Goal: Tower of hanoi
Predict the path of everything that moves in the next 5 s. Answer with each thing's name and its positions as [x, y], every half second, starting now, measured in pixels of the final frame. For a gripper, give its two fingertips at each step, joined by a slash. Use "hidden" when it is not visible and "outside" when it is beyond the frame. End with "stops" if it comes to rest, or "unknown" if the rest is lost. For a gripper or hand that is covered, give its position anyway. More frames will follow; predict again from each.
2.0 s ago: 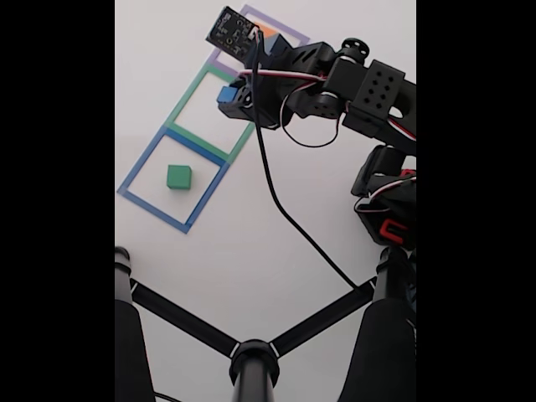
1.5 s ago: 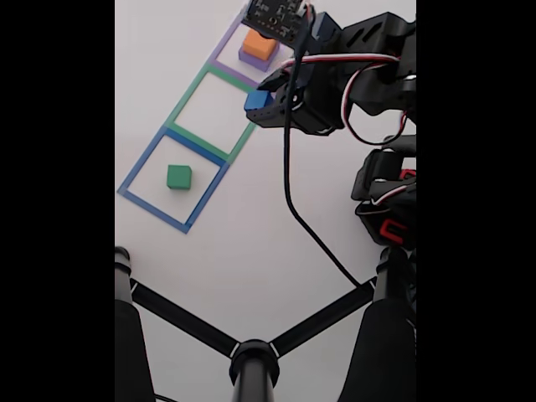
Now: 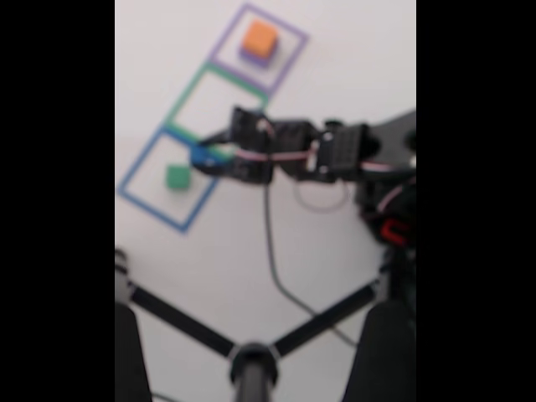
blue cube: [200, 156] [188, 162] [177, 169] [173, 172] stops
black robot gripper: [193, 165]/[198, 145] [181, 172]/[187, 151] [170, 179]/[174, 158] [164, 182]/[169, 161] [164, 184]/[169, 161] [164, 189]/[169, 160] [164, 193]/[169, 159] [151, 184]/[157, 147] [155, 120]/[158, 106] [241, 68]/[246, 54] [288, 18]/[299, 7]

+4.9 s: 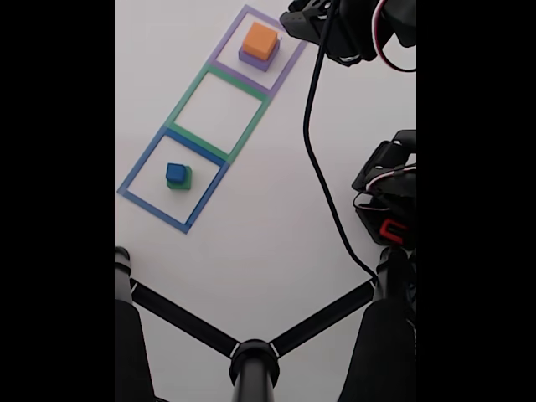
black robot gripper: [281, 18]/[289, 8] [318, 18]/[339, 3] [269, 45]/[320, 10] [263, 53]/[315, 16] [257, 60]/[310, 23] [250, 64]/[302, 26] [240, 64]/[290, 25] [231, 64]/[278, 24] [228, 68]/[274, 27] [229, 66]/[272, 28] [234, 56]/[270, 28]

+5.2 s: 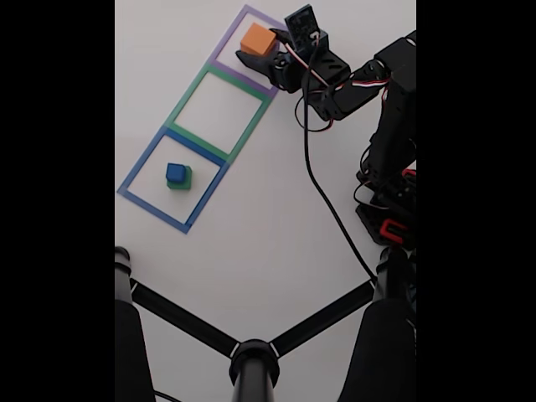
orange cube: [258, 41] [257, 36] [254, 39] [250, 49] [272, 62] [293, 70] [272, 88] [250, 99] [237, 103] [231, 105] [225, 105]
black robot gripper: [236, 53]/[269, 29] [242, 45]/[269, 28] [240, 49]/[266, 30] [235, 61]/[264, 36] [259, 79]/[286, 43] [279, 91]/[306, 48] [261, 104]/[284, 69] [240, 114]/[261, 84] [227, 118]/[248, 89] [220, 120]/[240, 92] [214, 119]/[233, 91]

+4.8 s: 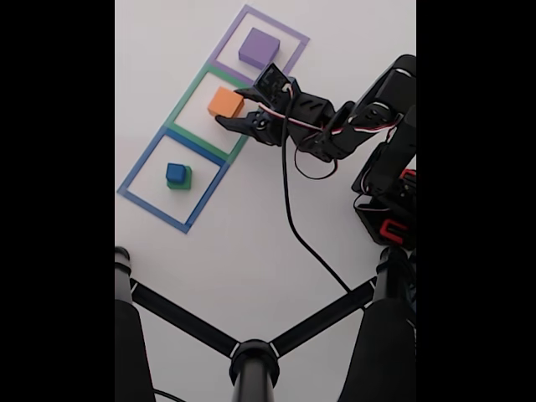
black robot gripper: [215, 118]/[234, 90] [213, 120]/[231, 93] [210, 124]/[229, 94] [202, 117]/[222, 85] [214, 95]/[227, 75] [252, 93]/[258, 82] [278, 114]/[284, 96] [238, 156]/[250, 106] [205, 173]/[218, 115] [199, 189]/[208, 126] [189, 193]/[197, 130]

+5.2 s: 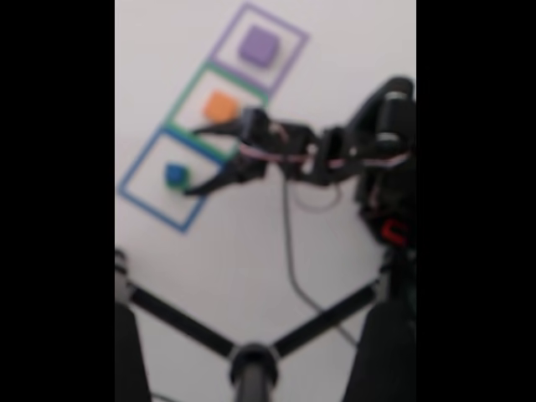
blue cube: [176, 173] [176, 173] [176, 173] [176, 173] [176, 173] [176, 173] [176, 172] [174, 170] [167, 162] [168, 142] [199, 75]
black robot gripper: [184, 193]/[193, 131] [174, 200]/[180, 140] [170, 206]/[175, 147] [171, 210]/[175, 152] [172, 214]/[175, 158] [170, 202]/[174, 159] [169, 191]/[173, 160] [167, 180]/[171, 159] [159, 172]/[165, 150] [159, 153]/[168, 130] [190, 89]/[205, 62]

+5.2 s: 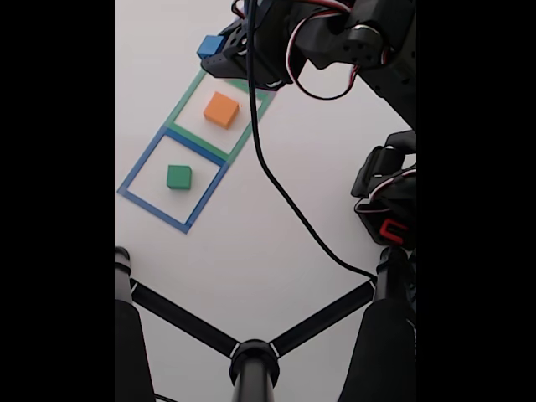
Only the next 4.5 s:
blue cube: [211, 48] hidden [285, 8] [278, 6] [274, 15] [270, 24] [266, 32] [262, 38] [262, 41] [262, 44]
black robot gripper: [202, 64]/[219, 34] [254, 16]/[274, 3] [274, 12]/[294, 0] [266, 14]/[286, 0] [262, 19]/[283, 9] [259, 27]/[278, 17] [255, 35]/[274, 25] [251, 39]/[269, 28] [247, 26]/[265, 15] [244, 13]/[260, 3]

